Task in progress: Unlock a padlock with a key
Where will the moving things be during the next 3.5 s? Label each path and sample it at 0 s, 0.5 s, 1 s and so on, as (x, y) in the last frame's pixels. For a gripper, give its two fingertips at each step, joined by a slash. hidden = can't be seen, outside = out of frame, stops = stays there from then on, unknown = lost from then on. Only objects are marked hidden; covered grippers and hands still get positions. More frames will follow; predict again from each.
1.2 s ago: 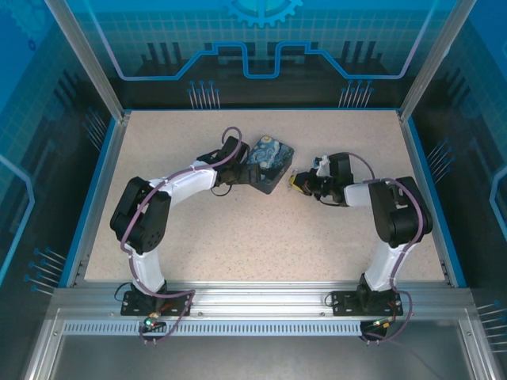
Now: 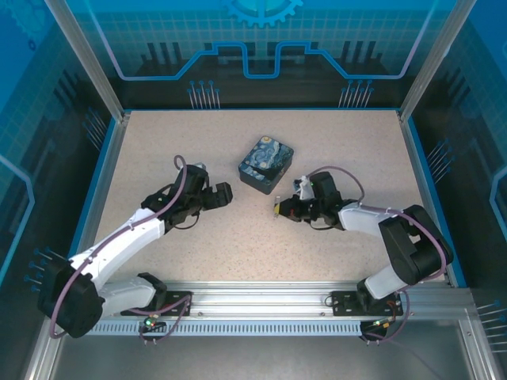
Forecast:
small blue padlock with keys: (276, 207) (263, 216) (253, 222) stops
robot's left gripper: (197, 195)/(225, 190) (198, 195)/(225, 190) (198, 196)/(225, 190) (199, 196)/(226, 190) (199, 192)/(226, 187) (180, 177)/(209, 178) (156, 177)/(185, 175) (162, 177)/(189, 177)
robot's right gripper: (278, 209)/(279, 210) (256, 226)/(256, 226) (252, 223)/(254, 224) (294, 201)/(306, 210) (334, 191)/(350, 204) (363, 183)/(385, 201) (347, 176)/(375, 182) (340, 180)/(367, 182)

